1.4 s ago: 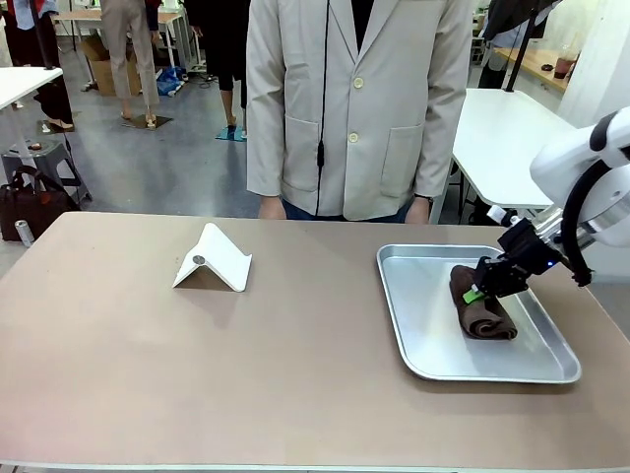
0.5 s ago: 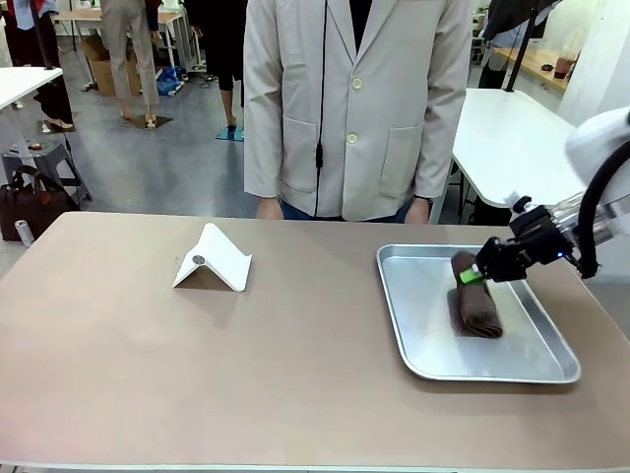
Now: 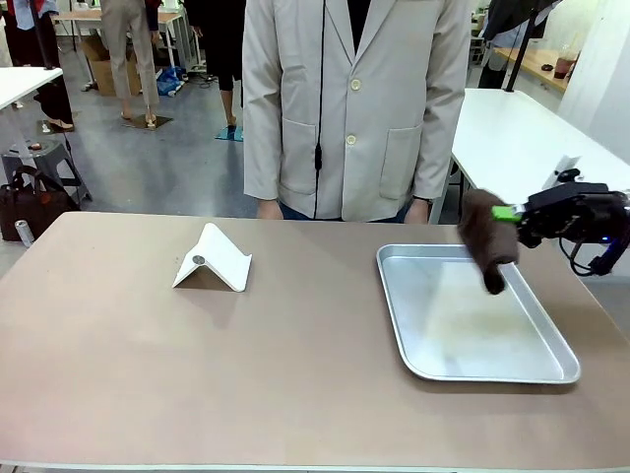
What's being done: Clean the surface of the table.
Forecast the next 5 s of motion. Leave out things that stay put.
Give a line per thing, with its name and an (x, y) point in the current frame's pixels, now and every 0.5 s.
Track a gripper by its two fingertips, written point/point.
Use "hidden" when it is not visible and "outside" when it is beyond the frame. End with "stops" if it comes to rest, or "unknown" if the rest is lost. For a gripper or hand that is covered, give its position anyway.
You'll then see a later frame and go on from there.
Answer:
brown towel: (488, 236) (503, 236) (517, 236) (529, 236) (529, 236) (529, 236) (469, 226) (392, 242) (351, 257) stops
lint roller with black handle: hidden hidden hidden hidden hidden hidden (3, 242) (67, 243) (123, 237) stops
robot's left gripper: outside outside outside outside outside outside outside (13, 230)/(12, 240) (92, 220)/(87, 230) stops
robot's right gripper: (487, 222)/(488, 219) (536, 199)/(540, 195) (541, 209)/(544, 206) (540, 212)/(543, 208) (540, 212)/(543, 208) (540, 212)/(543, 208) (484, 204)/(486, 201) (399, 220)/(400, 217) (354, 237)/(354, 234) (351, 239)/(352, 236) (349, 240)/(350, 238)

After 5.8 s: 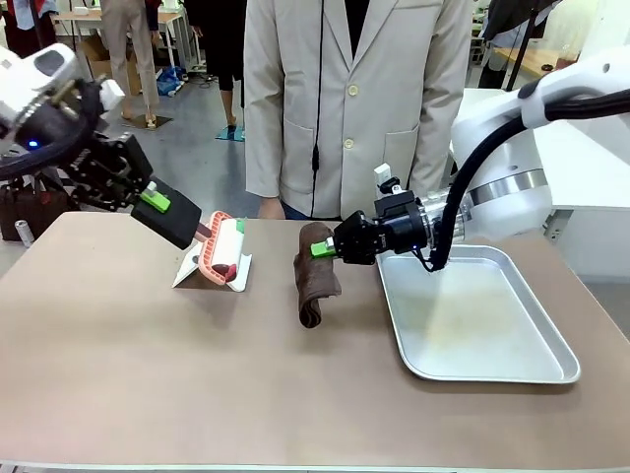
brown towel: (316, 272) (316, 278) (318, 275) (318, 275) (319, 276) (319, 276) (319, 276) (316, 278) (313, 279) (304, 282) (306, 286)
lint roller with black handle: (192, 234) (201, 233) (206, 224) (211, 236) (214, 240) (217, 244) stops
robot's left gripper: (168, 209)/(159, 216) (183, 206)/(175, 211) (190, 201)/(181, 206) (196, 213)/(187, 217) (198, 218)/(190, 223) (203, 221)/(194, 225) (208, 224)/(200, 227) (207, 224)/(198, 228) (204, 225)/(196, 230) stops
robot's right gripper: (313, 255)/(312, 253) (312, 260)/(311, 258) (315, 256)/(315, 254) (316, 257)/(315, 254) (317, 257)/(316, 254) (316, 257)/(315, 254) (317, 256)/(316, 254) (318, 256)/(317, 253) (313, 260)/(312, 257) (301, 262)/(300, 259) (302, 266)/(301, 263)

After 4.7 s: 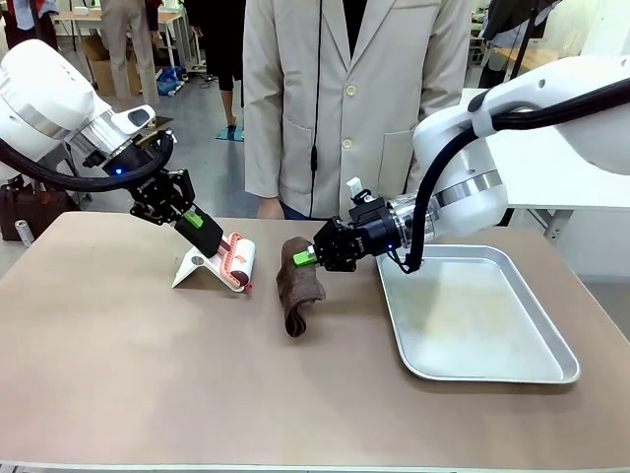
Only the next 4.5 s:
brown towel: (299, 284) (311, 288) (324, 300) (331, 303) (337, 304) stops
robot's left gripper: (201, 227)/(193, 232) (200, 228)/(193, 233) (200, 228)/(192, 233) (205, 218)/(177, 237) (199, 222)/(172, 238) (197, 204)/(165, 225) (157, 176)/(129, 203) (21, 173)/(21, 221) outside/(11, 248) (12, 185)/(30, 237)
robot's right gripper: (297, 265)/(296, 262) (310, 267)/(308, 265) (335, 282)/(333, 280) (356, 292)/(332, 274) (361, 292)/(331, 269) (362, 286)/(331, 263) (383, 261)/(354, 234) (404, 246)/(402, 206) (467, 234)/(497, 187) (466, 239)/(492, 193)

